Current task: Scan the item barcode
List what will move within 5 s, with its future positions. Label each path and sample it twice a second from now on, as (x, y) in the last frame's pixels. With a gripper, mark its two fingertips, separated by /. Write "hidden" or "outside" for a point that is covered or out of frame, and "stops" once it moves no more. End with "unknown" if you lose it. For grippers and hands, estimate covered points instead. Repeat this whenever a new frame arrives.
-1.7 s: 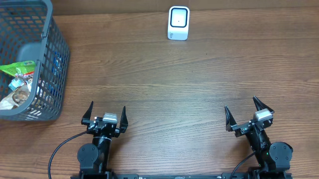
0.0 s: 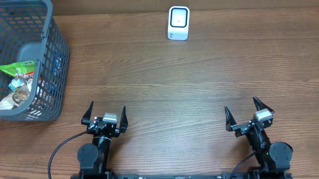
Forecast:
robot's left gripper: (94, 103)/(121, 107) (94, 103)/(121, 107) (94, 103)/(121, 107) (94, 103)/(121, 107) (94, 103)/(121, 107) (94, 103)/(121, 107) (93, 104)/(121, 108) (92, 90)/(122, 98) (96, 70)/(124, 80) (104, 64)/(130, 74) (37, 39)/(70, 30)
robot's right gripper: (226, 106)/(253, 97) (226, 106)/(253, 97) (226, 106)/(253, 97) (226, 107)/(253, 97) (226, 106)/(253, 97) (226, 106)/(253, 97) (227, 106)/(254, 96) (233, 100)/(262, 88) (231, 84)/(259, 74) (222, 78)/(245, 71) (219, 76)/(241, 70)

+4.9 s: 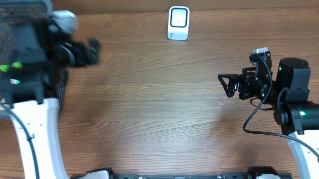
beige snack pouch: hidden (16, 97) (16, 97) (17, 96) (19, 94) (19, 77) (20, 59) (45, 58) (108, 84) stops
robot's left gripper: (62, 45)/(94, 43) outside/(8, 53) (16, 93)/(34, 74) (32, 98)/(43, 88) (29, 87)/(29, 87) outside (70, 17)/(70, 17) (92, 31)/(97, 30) (78, 25)/(92, 21) outside/(21, 29) outside

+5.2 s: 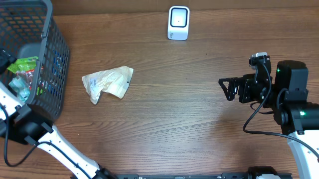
green candy bag: (28, 72) hidden hidden (38, 66) (38, 66) (37, 66) hidden hidden hidden (34, 67) (34, 67)
robot's left gripper: outside/(13, 64) (19, 79)/(35, 65) (32, 73)/(47, 62) (40, 71)/(40, 71) (29, 62)/(29, 62) (13, 53)/(25, 45) (33, 69)/(50, 59) (36, 70)/(53, 60) (32, 66)/(48, 55) outside outside
robot's right gripper: (220, 81)/(242, 76) (220, 83)/(242, 79) (220, 82)/(241, 79) (219, 83)/(241, 80) (219, 84)/(241, 81) (219, 84)/(241, 81) (219, 84)/(240, 81) (219, 84)/(240, 82) (219, 84)/(240, 82) (219, 84)/(240, 82) (218, 86)/(239, 84)

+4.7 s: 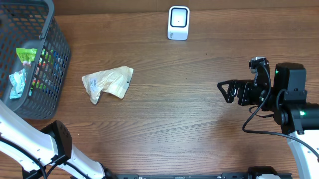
green candy bag: (34, 67) (34, 67) (34, 67) (35, 66) (37, 65) (37, 64) (35, 61) (30, 60) stops
robot's left gripper: outside outside outside/(3, 27) (16, 58)/(35, 44) (28, 69)/(46, 56) (44, 68)/(44, 68) (31, 52)/(31, 52) outside (11, 55)/(28, 44) (39, 66)/(53, 55) (46, 75)/(59, 66)

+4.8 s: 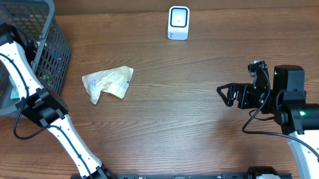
green candy bag: (32, 60) (32, 60) (32, 60) (32, 60) (32, 60) (31, 60) (31, 60) (31, 60) (31, 60) (36, 59) (40, 57)
robot's left gripper: (45, 74)/(59, 64) (50, 74)/(59, 67) (51, 70)/(58, 66) outside/(13, 33) outside outside outside (5, 52)/(17, 42) (29, 65)/(43, 55) (44, 73)/(59, 63) (53, 69)/(70, 59)

